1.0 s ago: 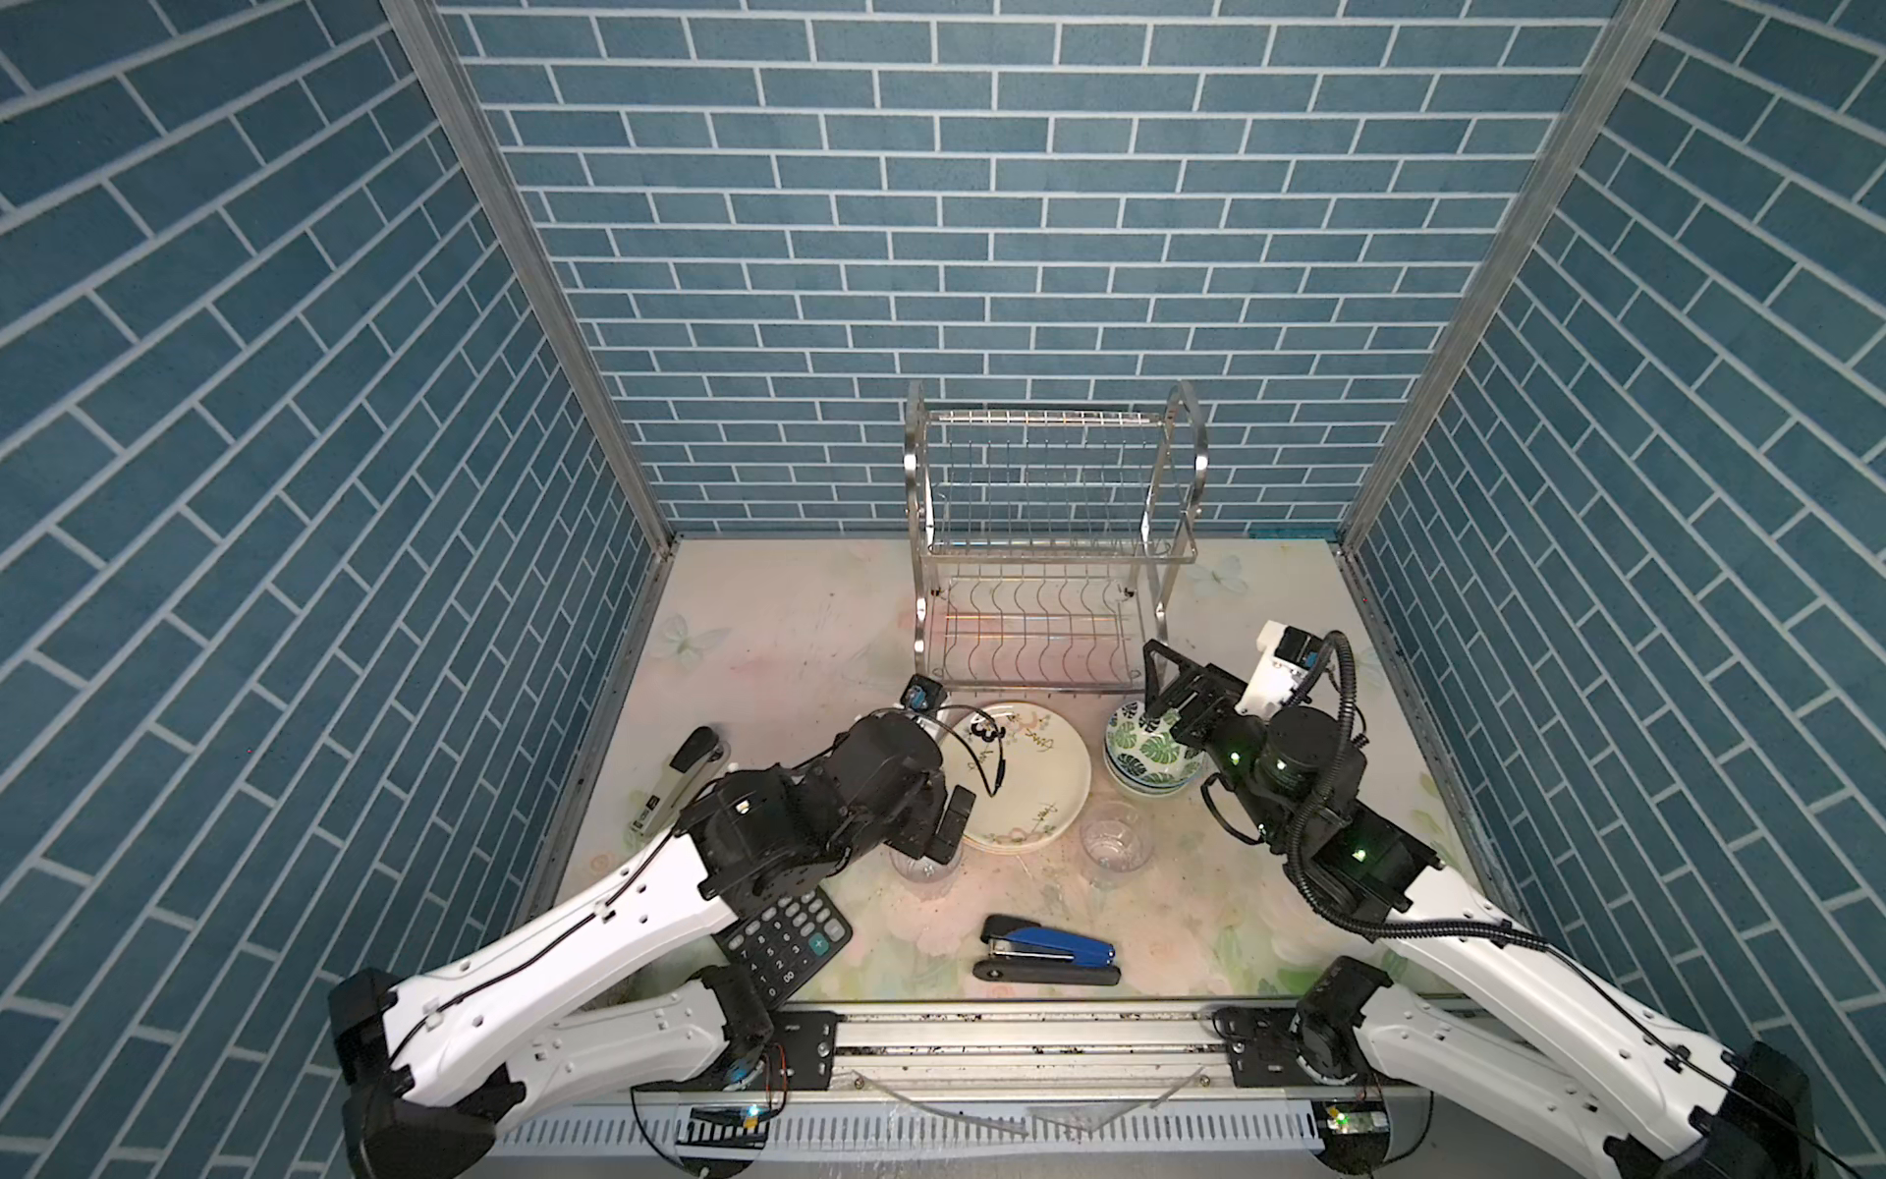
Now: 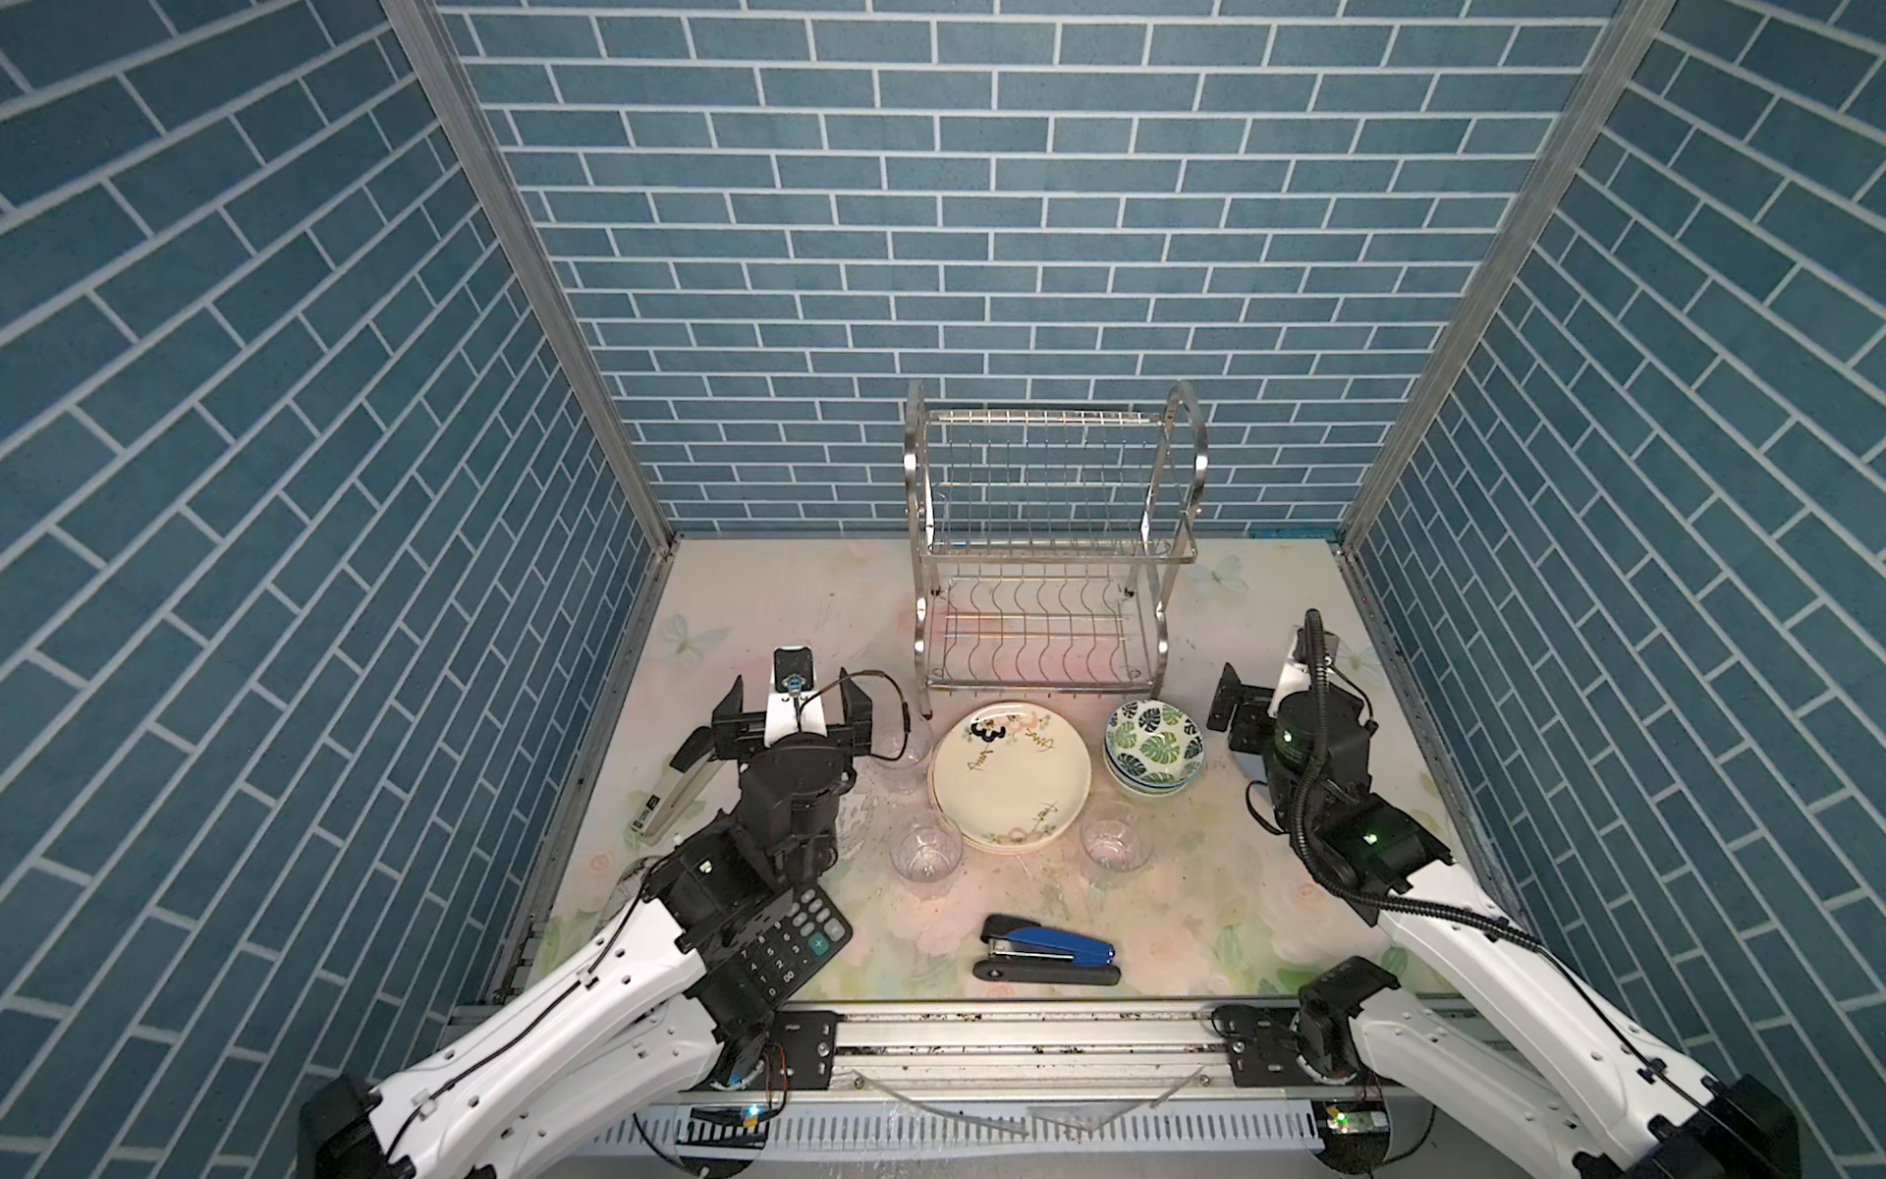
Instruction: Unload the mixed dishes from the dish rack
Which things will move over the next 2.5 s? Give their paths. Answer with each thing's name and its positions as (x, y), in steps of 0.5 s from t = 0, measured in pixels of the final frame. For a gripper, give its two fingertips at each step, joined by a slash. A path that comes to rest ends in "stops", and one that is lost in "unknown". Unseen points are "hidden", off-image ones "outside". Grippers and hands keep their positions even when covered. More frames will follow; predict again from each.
robot's left gripper: (746, 679)/(840, 673) (714, 705)/(799, 696) (701, 722)/(778, 713) (718, 697)/(792, 691) stops
robot's right gripper: (1226, 669)/(1313, 681) (1239, 686)/(1322, 701) (1268, 681)/(1347, 703) (1303, 708)/(1379, 738) (1261, 703)/(1332, 718) (1248, 701)/(1319, 711)

